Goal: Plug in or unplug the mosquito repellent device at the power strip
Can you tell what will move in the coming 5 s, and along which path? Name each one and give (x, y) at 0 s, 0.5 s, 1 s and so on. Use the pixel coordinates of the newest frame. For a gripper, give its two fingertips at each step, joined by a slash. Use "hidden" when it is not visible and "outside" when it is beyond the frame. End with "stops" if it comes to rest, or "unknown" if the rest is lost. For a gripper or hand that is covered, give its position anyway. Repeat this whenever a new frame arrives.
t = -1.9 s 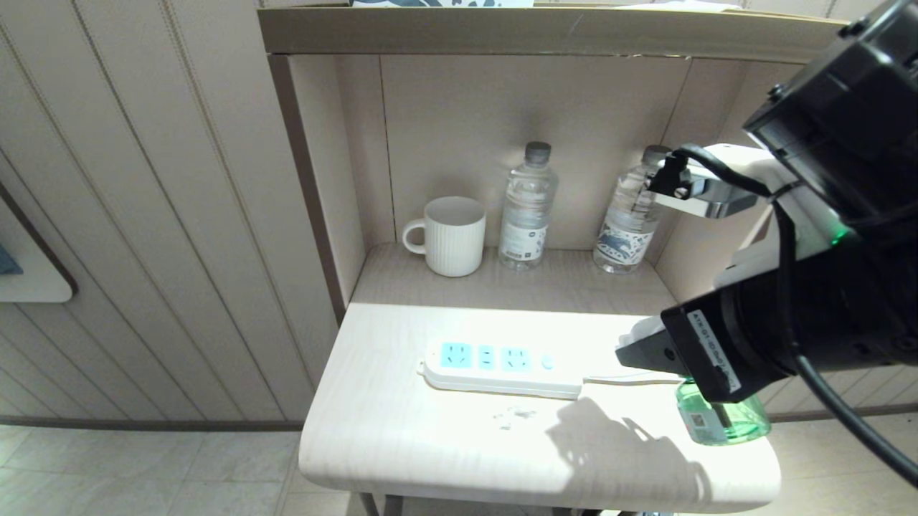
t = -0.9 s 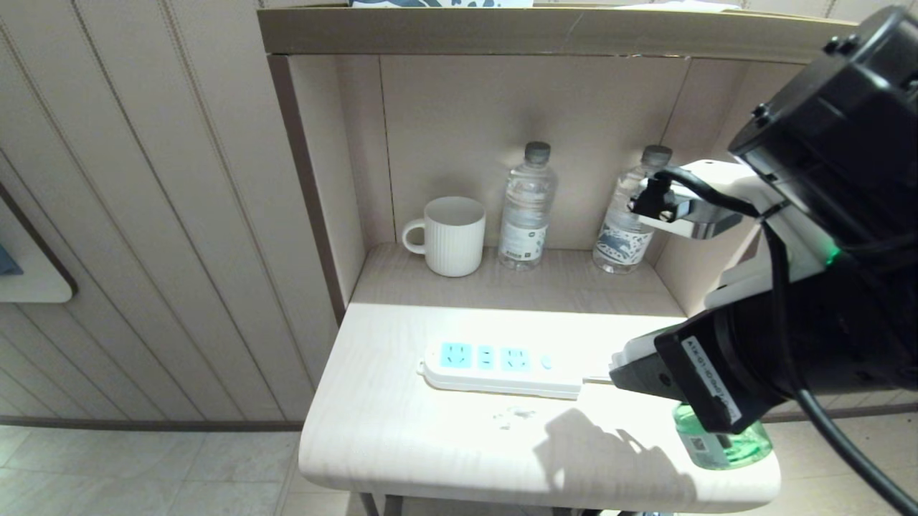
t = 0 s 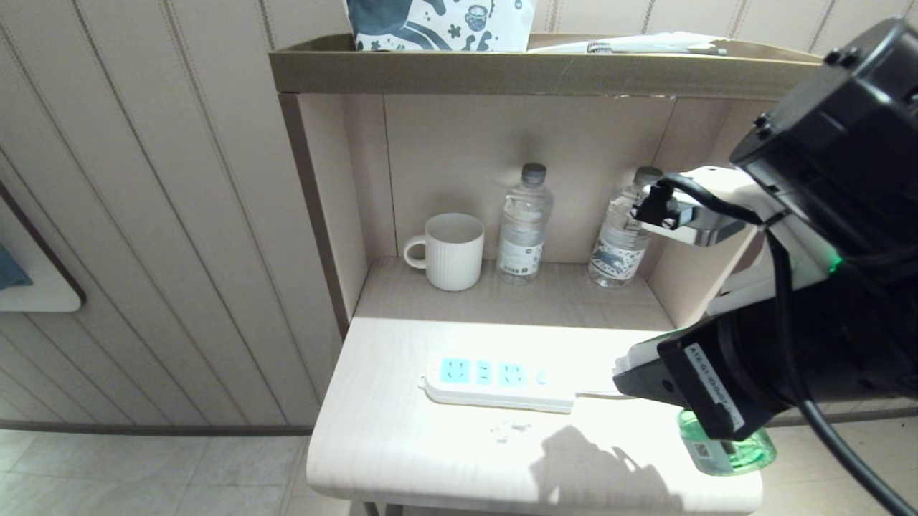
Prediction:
green mosquito repellent device: (711, 401) (711, 401) (706, 408) (688, 425) (630, 451) (561, 436) (564, 440) (538, 449) (524, 454) (519, 455) (516, 454)
white power strip: (499, 383) (494, 415) (489, 439) (487, 451) stops
robot's right gripper: (620, 391)/(669, 360) (620, 391)/(670, 360) (616, 397)/(666, 365) (608, 411)/(656, 378) (562, 434)/(612, 409) (510, 420)/(557, 413) (517, 435)/(558, 421) (501, 443)/(542, 431) (493, 451)/(532, 440) (494, 457)/(532, 446) (487, 450)/(524, 441)

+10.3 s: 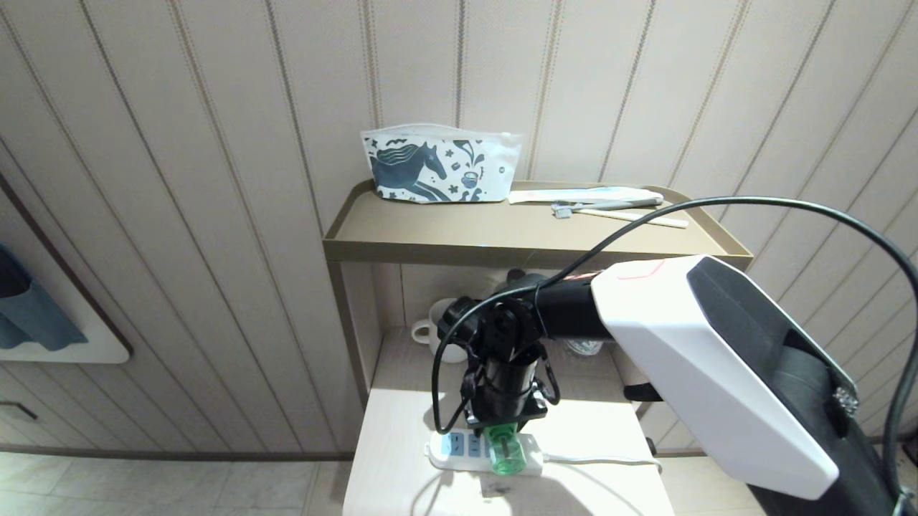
green mosquito repellent device: (505, 444) (505, 436) (507, 431) (510, 432) (514, 436) (518, 441) (516, 447) (518, 447) (519, 447) (522, 457) (521, 457)
white power strip: (486, 453) (489, 450) (491, 449) (493, 450) (495, 451) (500, 454) (499, 453) (499, 453) (500, 454) (503, 461) (503, 463)
robot's right gripper: (490, 449)/(525, 442) (498, 445)/(532, 438) (502, 442)/(535, 435) (504, 443)/(538, 436) (508, 442)/(542, 437) (510, 445)/(545, 441) (505, 448)/(540, 443) (507, 451)/(542, 448) (508, 447)/(544, 445) (499, 444)/(541, 441) (489, 434)/(547, 431)

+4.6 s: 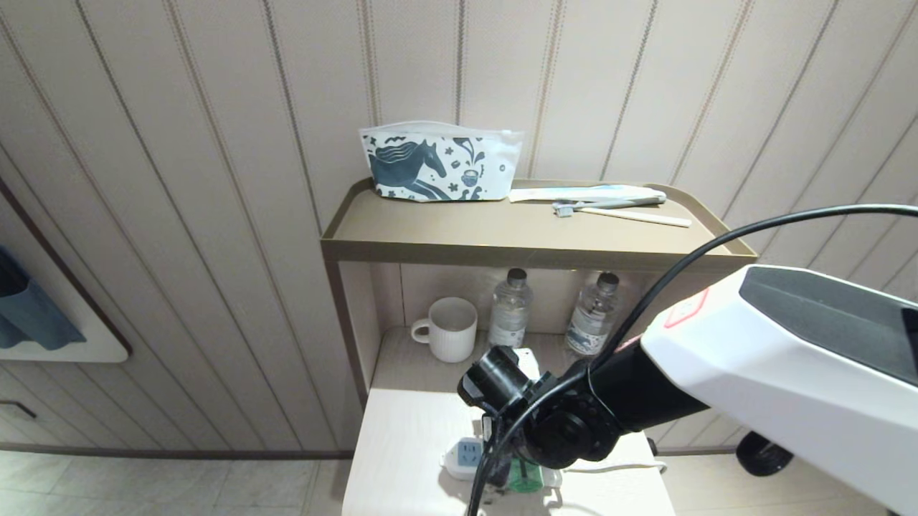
robot's right gripper: (496, 441)/(543, 438) (487, 430)/(547, 427) (487, 416)/(557, 412) (541, 424)/(578, 419) (693, 408)/(696, 408) outside outside outside outside stops

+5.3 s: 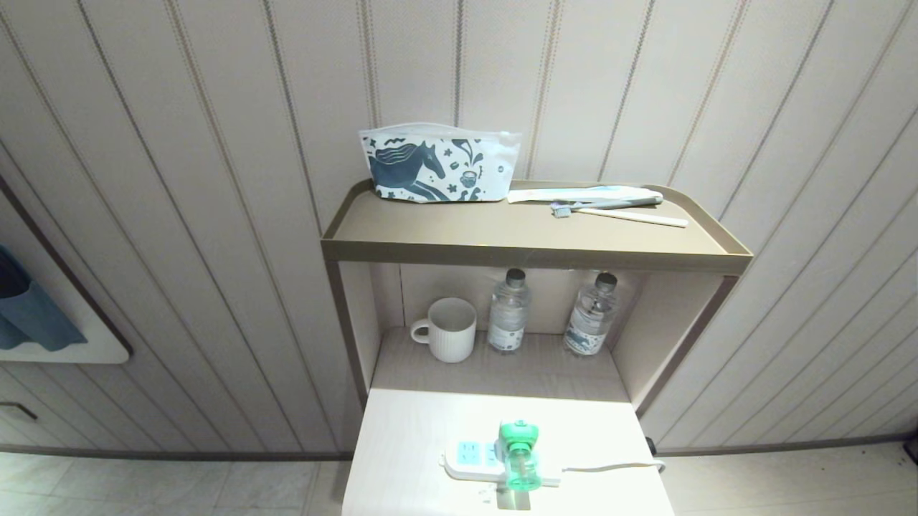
robot's left gripper: outside outside outside outside outside (24, 407)/(26, 407) (160, 444)/(161, 444) (269, 477)/(271, 477) (394, 479)/(395, 480) (459, 489)/(461, 490) (462, 484)/(464, 485)

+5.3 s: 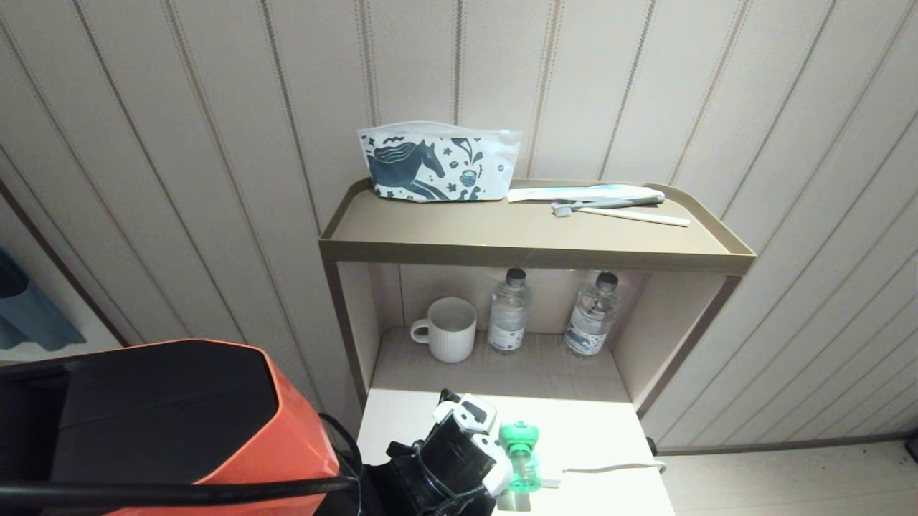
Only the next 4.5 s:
robot's left gripper: (467, 477)/(468, 478) (458, 468)/(459, 469) (455, 467)/(457, 468) (457, 466)/(458, 467) (460, 461)/(462, 462) (459, 462)/(461, 463) (457, 460)/(459, 461) (457, 458)/(459, 459) (457, 447)/(459, 447) (376, 413)/(378, 414)

